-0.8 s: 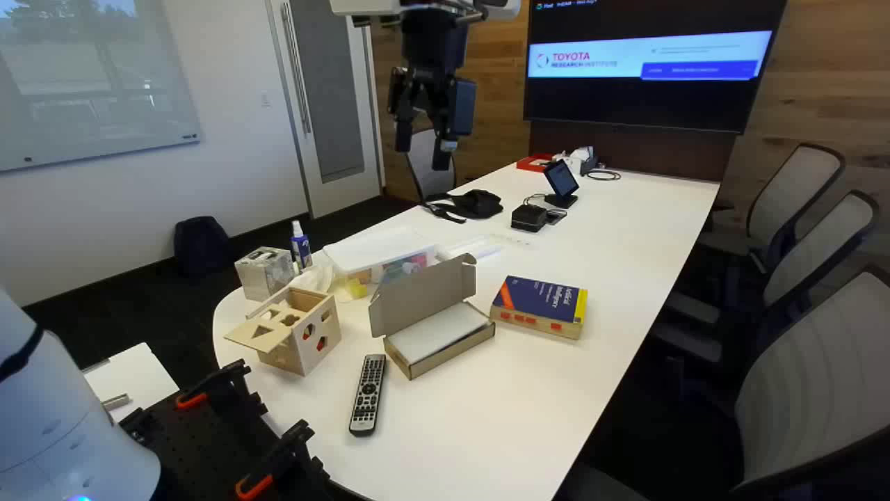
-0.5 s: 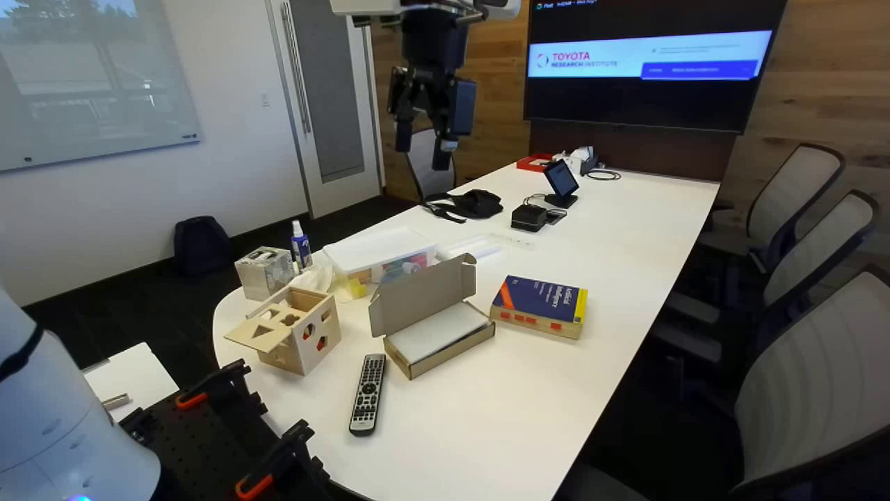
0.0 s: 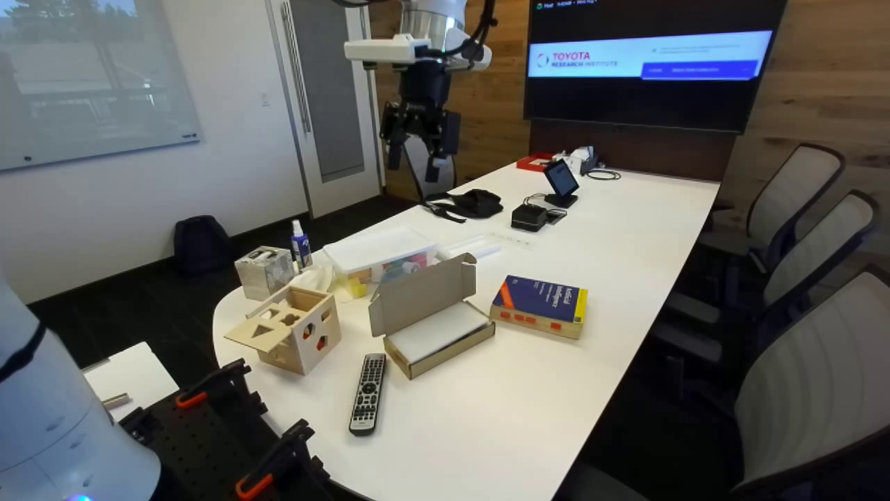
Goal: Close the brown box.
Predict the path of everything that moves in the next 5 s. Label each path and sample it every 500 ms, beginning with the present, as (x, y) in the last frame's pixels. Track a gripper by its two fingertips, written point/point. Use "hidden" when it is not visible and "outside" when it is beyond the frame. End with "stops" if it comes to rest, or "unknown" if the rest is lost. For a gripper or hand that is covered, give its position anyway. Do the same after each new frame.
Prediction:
brown cardboard box: (431, 317) (431, 317) (431, 317) (431, 317) (431, 317) (434, 324) (437, 330) (439, 336) stops
gripper: (431, 183)/(395, 171) (431, 203)/(396, 202) (435, 225)/(401, 226) (426, 248)/(391, 246) (423, 269)/(390, 266) (428, 290)/(396, 283) (439, 298)/(407, 292) (445, 310)/(414, 303) (454, 320)/(425, 313) (451, 334)/(423, 325) (450, 338)/(423, 327)

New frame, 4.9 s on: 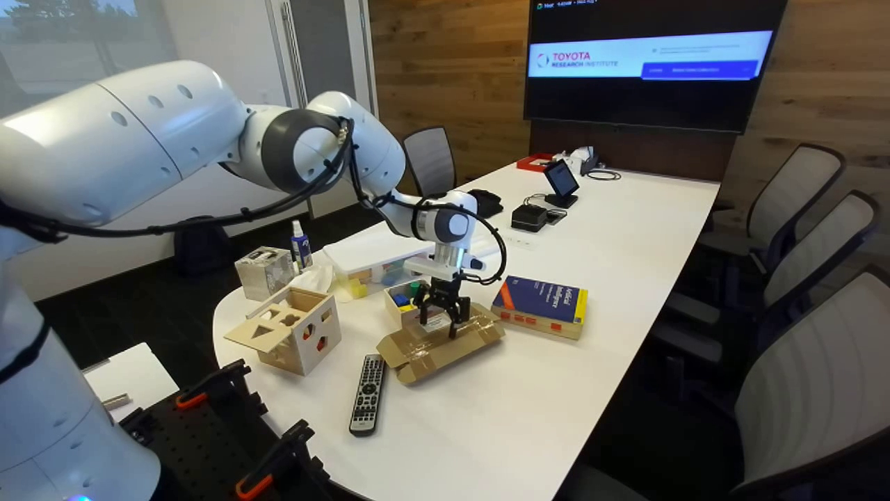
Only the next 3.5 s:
gripper: (450, 337)/(423, 326) (448, 349)/(422, 336) (447, 351)/(421, 337) (444, 353)/(417, 338) (449, 346)/(422, 332) (466, 312)/(438, 300) (479, 271)/(448, 263) (478, 259)/(445, 253)

